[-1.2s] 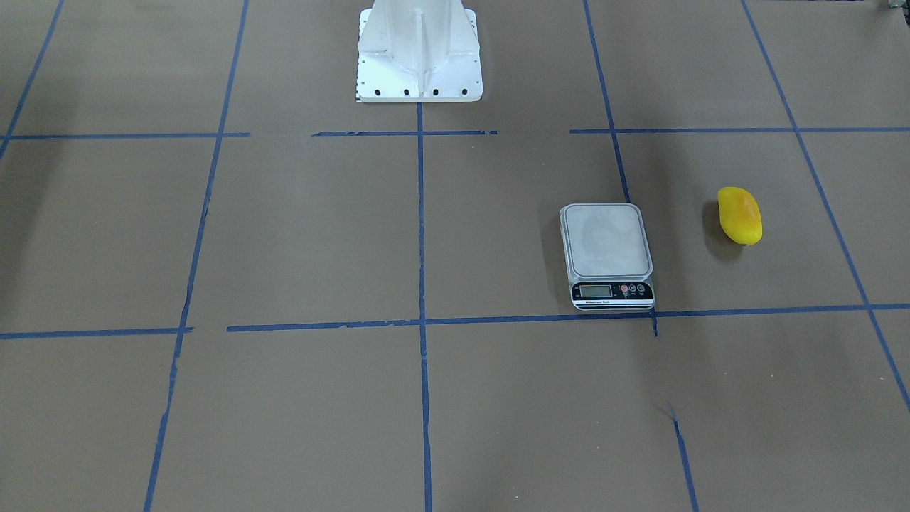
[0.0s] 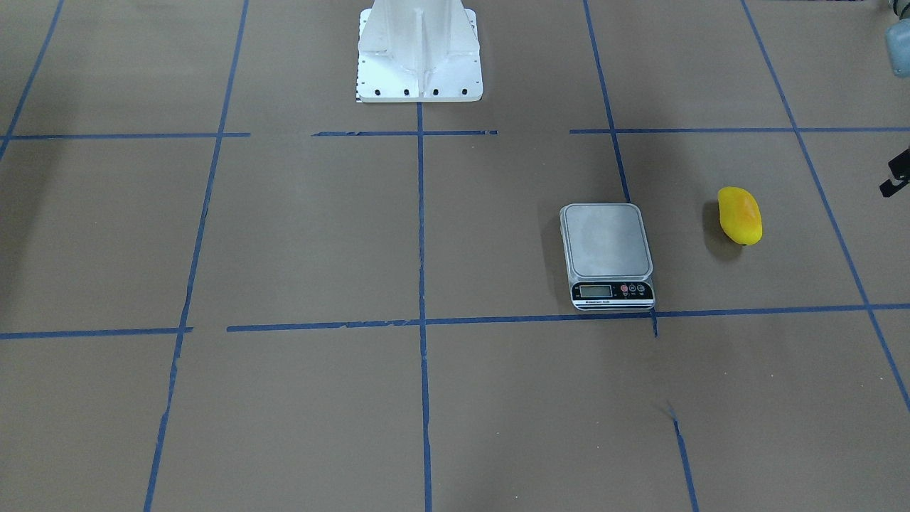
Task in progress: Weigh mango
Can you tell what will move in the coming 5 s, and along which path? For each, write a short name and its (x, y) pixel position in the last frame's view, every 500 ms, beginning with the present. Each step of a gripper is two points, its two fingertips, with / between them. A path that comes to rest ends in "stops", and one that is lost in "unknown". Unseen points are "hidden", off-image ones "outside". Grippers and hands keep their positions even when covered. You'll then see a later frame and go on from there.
yellow mango: (739, 215) (739, 215) (739, 215) (739, 215) (738, 206) (736, 196) (699, 211) (663, 226) (643, 230) (627, 232) (616, 233)
robot's left gripper: outside/(886, 193) (829, 205)/(784, 202) (777, 213)/(735, 211) (760, 214)/(718, 212) (757, 215)/(718, 213) (745, 198)/(718, 195) (722, 185)/(694, 182) (677, 220)/(646, 220) (644, 237)/(614, 237) (629, 233)/(598, 233) (639, 229)/(592, 226)

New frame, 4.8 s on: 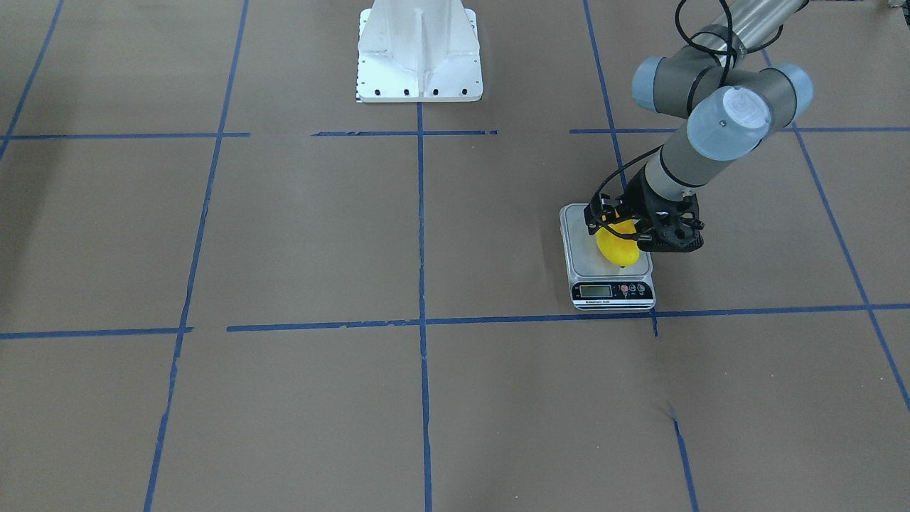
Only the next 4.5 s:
robot's left gripper: (632, 232)/(593, 230) (677, 220)/(628, 214) (834, 230)/(778, 221) outside outside outside outside stops

